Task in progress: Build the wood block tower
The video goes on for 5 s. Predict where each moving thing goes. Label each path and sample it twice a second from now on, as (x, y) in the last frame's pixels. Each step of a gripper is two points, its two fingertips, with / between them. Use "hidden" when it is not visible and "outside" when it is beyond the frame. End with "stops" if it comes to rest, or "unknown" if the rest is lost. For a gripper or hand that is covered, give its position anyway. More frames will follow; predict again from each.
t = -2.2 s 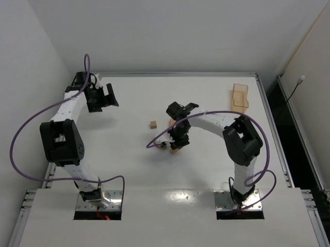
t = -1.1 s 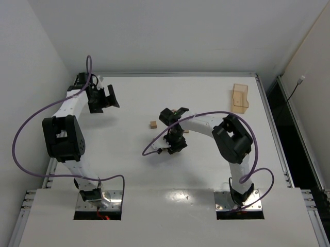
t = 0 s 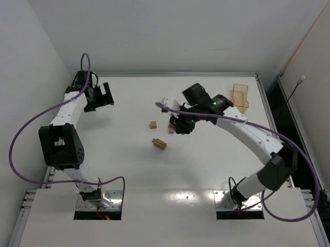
long wood block: hidden hidden (186, 125) (186, 125) (187, 125) (187, 125) (187, 125) (188, 125) (187, 125) (178, 130) (180, 128)
robot's left gripper: (99, 109)/(114, 104) (91, 108)/(107, 101) (92, 111)/(108, 104) (93, 112)/(109, 105) (94, 112)/(110, 106) (95, 111)/(111, 105) stops
robot's right gripper: (176, 132)/(177, 129) (185, 125)/(187, 125) (184, 123)/(187, 123) (185, 126)/(187, 127) (186, 126)/(188, 126) (185, 125)/(188, 125) (185, 125)/(188, 125) (184, 129)/(190, 128) (185, 129)/(188, 129) (177, 133)/(180, 133) (179, 131)/(182, 131)

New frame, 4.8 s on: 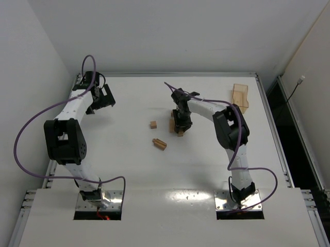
robot's right gripper: (178, 132)/(181, 132) (178, 131)/(181, 131) (178, 130)/(183, 130) (177, 128)/(182, 127) (177, 121)/(182, 120) (193, 116)/(193, 116) (193, 126)/(193, 126) (191, 131)/(191, 131) (185, 130)/(185, 130) (182, 130)/(182, 130) (181, 130)/(181, 130)

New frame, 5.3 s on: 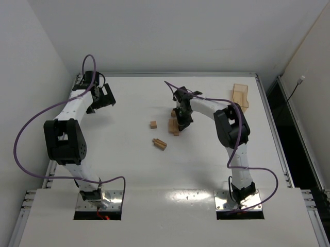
robot's left gripper: (97, 111)/(113, 105) (98, 111)/(114, 105) (102, 110)/(118, 106) (110, 110)/(125, 108) stops
robot's right gripper: (179, 130)/(179, 130) (178, 130)/(182, 129) (198, 112)/(202, 108) (187, 126)/(185, 111) (179, 127)/(176, 113) (178, 132)/(176, 120) (177, 133)/(176, 120) (176, 130)/(175, 118) (176, 130)/(175, 118) (177, 131)/(175, 119) (180, 137)/(177, 126)

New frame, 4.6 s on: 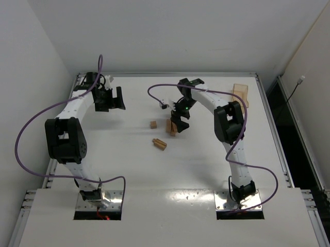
robot's right gripper: (178, 132)/(176, 120) (181, 137)/(178, 126) (182, 139)/(178, 128) (182, 140)/(178, 130) (181, 141)/(177, 131) (181, 142)/(176, 131) (186, 137)/(184, 130) (176, 133)/(176, 133) (172, 141)/(172, 141) (159, 145)/(162, 134) (170, 96)/(175, 90)

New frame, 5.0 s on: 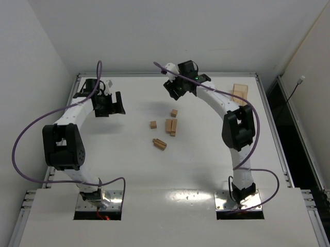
small wood cube: (174, 113) (174, 113) (174, 113) (174, 113) hidden (174, 111) (173, 105) (172, 114) (172, 118) stops
robot's right gripper: (170, 96)/(175, 90) (174, 108)/(178, 102) (176, 111)/(179, 105) (174, 113)/(177, 107) (173, 115)/(175, 111) (175, 112)/(176, 110) (172, 103)/(172, 100) (170, 115)/(170, 112) (171, 119)/(171, 116) stops

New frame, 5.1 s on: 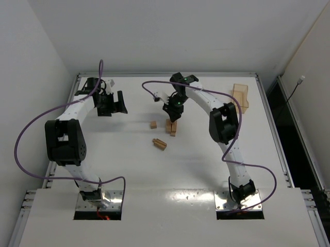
small wood cube: (153, 125) (153, 125) (153, 125) hidden (153, 125) (153, 125) (153, 126) (158, 120) (166, 120) (176, 126) (173, 125)
robot's left gripper: (114, 115)/(128, 112) (114, 115)/(128, 112) (114, 115)/(128, 112) (108, 115)/(122, 111) (109, 115)/(122, 111) (108, 115)/(122, 110) (108, 115)/(121, 110) (109, 115)/(122, 110) (108, 115)/(121, 110) (100, 116)/(116, 110) (98, 117)/(115, 111)
robot's right gripper: (171, 121)/(172, 118) (170, 122)/(171, 115) (163, 112)/(164, 104) (153, 129)/(153, 123) (154, 126)/(153, 120) (153, 127)/(152, 121) (153, 128)/(153, 124) (155, 125)/(155, 122) (166, 124)/(167, 121) (172, 124)/(176, 123) (168, 123)/(172, 123)

